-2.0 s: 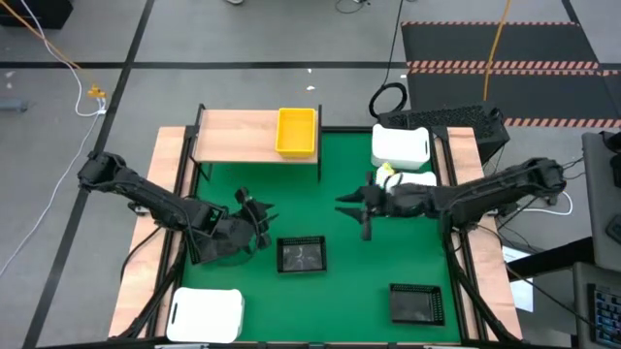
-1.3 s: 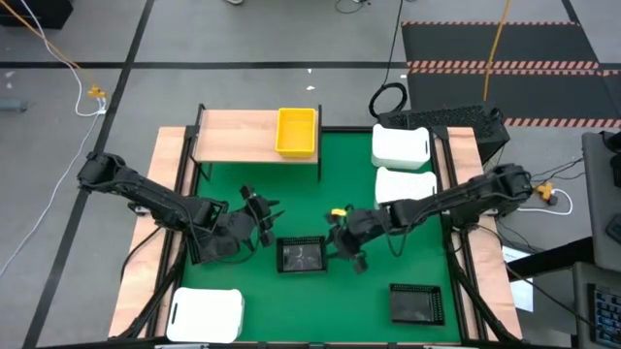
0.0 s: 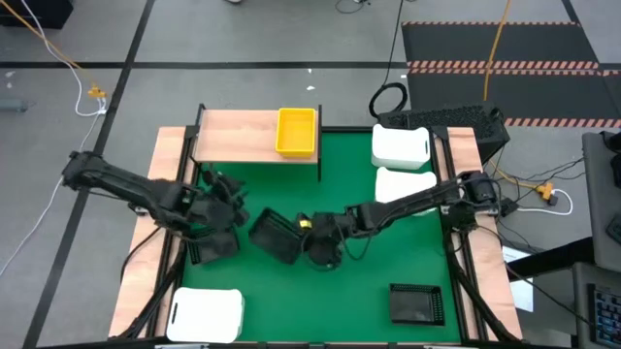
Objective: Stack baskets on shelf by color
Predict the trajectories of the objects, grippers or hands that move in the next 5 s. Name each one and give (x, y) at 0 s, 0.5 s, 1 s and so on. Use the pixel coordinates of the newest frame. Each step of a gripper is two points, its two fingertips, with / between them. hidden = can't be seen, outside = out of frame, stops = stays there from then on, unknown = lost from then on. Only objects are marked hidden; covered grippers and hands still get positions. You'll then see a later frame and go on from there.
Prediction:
black plastic basket: (278, 236) (244, 203) (226, 174) (239, 140) (240, 111) (241, 112) (250, 121) (255, 128) (253, 134) stops
robot's left gripper: (245, 181)/(251, 189) (218, 158)/(225, 165) (202, 148)/(210, 154) (189, 146)/(197, 153) (182, 145)/(191, 151) stops
robot's right gripper: (296, 248)/(296, 248) (239, 187)/(238, 187) (247, 183)/(247, 183) (247, 165)/(247, 165) (245, 142)/(245, 142) (244, 139)/(244, 139) (253, 149)/(253, 149) (256, 150)/(256, 149) (253, 152)/(256, 145) (255, 165)/(256, 159) (249, 164)/(249, 160)

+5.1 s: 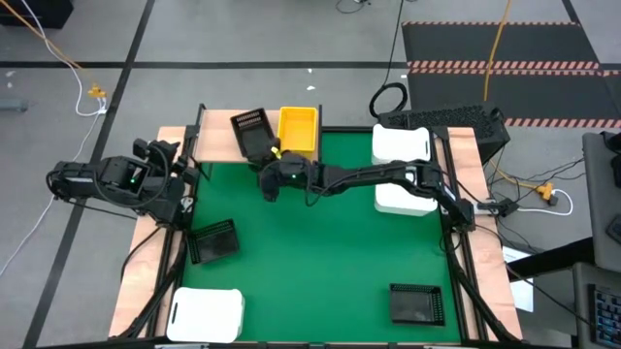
robot's left gripper: (182, 144)/(191, 149) (227, 156)/(234, 163) (254, 143)/(258, 152) (256, 144)/(261, 152) (250, 139)/(254, 147) (246, 146)/(247, 149) (246, 152)/(246, 153) (245, 153)/(246, 153) (246, 154)/(246, 155) (247, 150)/(247, 156) (239, 135)/(242, 150)
robot's right gripper: (248, 164)/(248, 159) (299, 162)/(300, 159) (356, 149)/(356, 147) (359, 146)/(360, 144) (359, 147)/(360, 145) (359, 147)/(360, 145) (359, 147)/(359, 145) (359, 147)/(360, 145) (358, 147)/(359, 145) stops

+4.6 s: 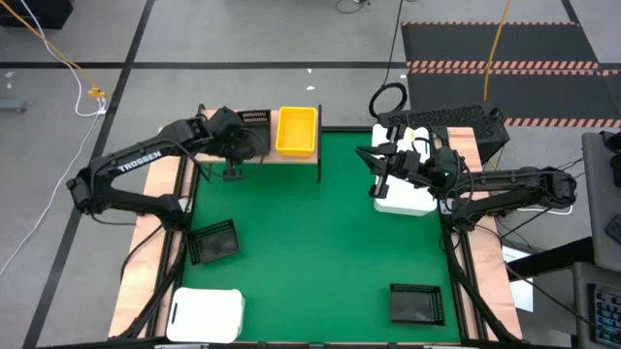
black plastic basket: (416, 304) (416, 304) (416, 304) (416, 304) (403, 296) (386, 286) (376, 280) (383, 278) (377, 276) (368, 275) (327, 254)
robot's left gripper: (247, 148)/(248, 157) (235, 134)/(240, 150) (262, 190)/(261, 202) (282, 233)/(280, 244) (287, 233)/(285, 243) (286, 228)/(286, 239) (286, 228)/(285, 238) (286, 225)/(285, 235) (286, 225)/(286, 235) (286, 225)/(285, 235) (276, 204)/(278, 213)
robot's right gripper: (359, 147)/(359, 145) (352, 152)/(353, 150) (346, 243)/(344, 235) (392, 293)/(386, 285) (390, 295)/(382, 291) (338, 236)/(335, 228) (398, 279)/(391, 274) (406, 282)/(399, 277) (403, 273)/(396, 269) (400, 277)/(393, 274) (346, 281)/(346, 281)

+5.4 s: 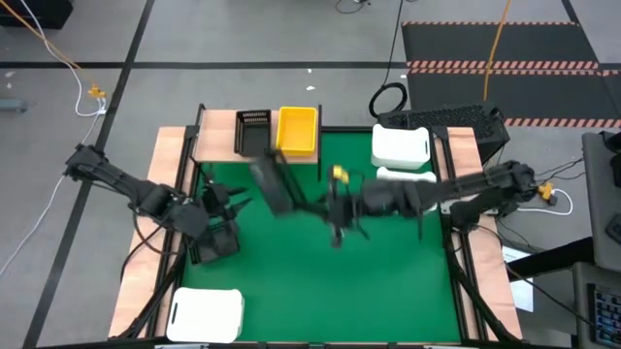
black plastic basket: (278, 182) (259, 140) (249, 121) (244, 116) (247, 118) (253, 118) (256, 127) (255, 132) stops
robot's left gripper: (248, 189)/(252, 198) (237, 178)/(242, 187) (230, 160)/(236, 168) (222, 148)/(228, 156) (221, 148)/(227, 155) (223, 150)/(229, 157) stops
robot's right gripper: (298, 207)/(298, 207) (270, 157)/(270, 157) (257, 144)/(257, 144) (251, 137)/(251, 137) (254, 143)/(254, 143) (260, 142)/(260, 141) (261, 144)/(262, 141) (260, 141)/(262, 133) (263, 155)/(264, 149) (264, 216)/(262, 211) (246, 245)/(240, 236)

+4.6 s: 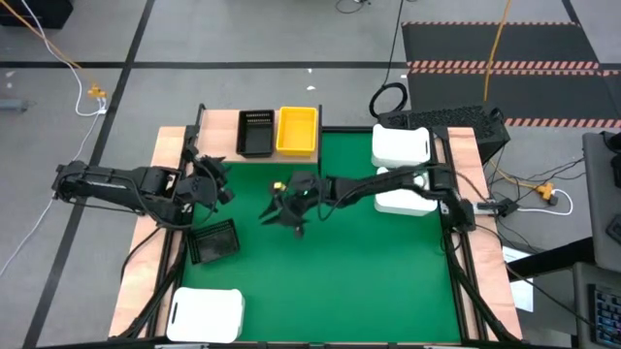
black plastic basket: (213, 242) (213, 242) (213, 242) (213, 242) (213, 242) (215, 239) (230, 227) (267, 218) (286, 216) stops
robot's left gripper: (226, 157)/(232, 165) (224, 154)/(230, 161) (224, 160)/(230, 166) (228, 170)/(235, 176) (231, 176)/(237, 183) (230, 175)/(236, 182) (229, 175)/(235, 182) (229, 175)/(235, 182) (231, 170)/(237, 176) stops
robot's right gripper: (261, 222)/(258, 218) (244, 248)/(236, 238) (246, 254)/(236, 244) (242, 260)/(233, 251) (239, 256)/(231, 247) (244, 252)/(238, 246) (245, 244)/(244, 244) (303, 230)/(302, 230) (299, 231)/(297, 225) (308, 221)/(300, 212) (305, 219)/(299, 214)

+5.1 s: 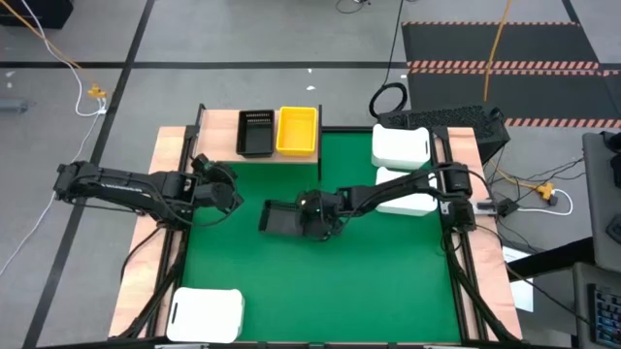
black plastic basket: (283, 219) (289, 208) (293, 200) (293, 199) (287, 200) (268, 199) (250, 158) (255, 130) stops
robot's left gripper: (232, 168)/(238, 175) (250, 175)/(254, 183) (294, 203)/(295, 212) (293, 214)/(294, 224) (286, 220)/(286, 221) (261, 220)/(261, 220) (241, 183)/(241, 183) (251, 151)/(251, 151) (249, 144)/(249, 145) (251, 144)/(251, 147) (234, 117)/(238, 130)
robot's right gripper: (304, 219)/(300, 215) (300, 221)/(300, 221) (301, 215)/(301, 215) (300, 216)/(300, 216) (295, 222)/(295, 219) (317, 220)/(315, 213) (337, 205)/(336, 198) stops

